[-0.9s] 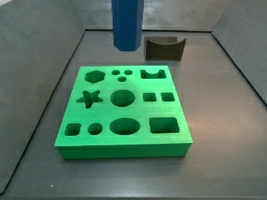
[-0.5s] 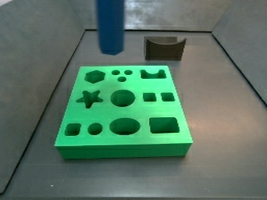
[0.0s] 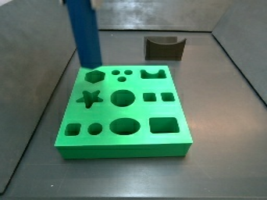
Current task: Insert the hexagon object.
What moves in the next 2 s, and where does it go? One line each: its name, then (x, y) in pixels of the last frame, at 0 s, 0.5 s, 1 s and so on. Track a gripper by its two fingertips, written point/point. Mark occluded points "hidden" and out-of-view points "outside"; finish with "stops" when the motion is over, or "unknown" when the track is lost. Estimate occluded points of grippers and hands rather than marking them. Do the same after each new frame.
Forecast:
blue hexagonal peg: (85, 31) (83, 40) (86, 47) (90, 54) (92, 58)
robot gripper: (64, 4)/(96, 8) (65, 23)/(92, 28) (71, 32)/(96, 38) (76, 42)/(101, 48) (79, 48)/(103, 54)

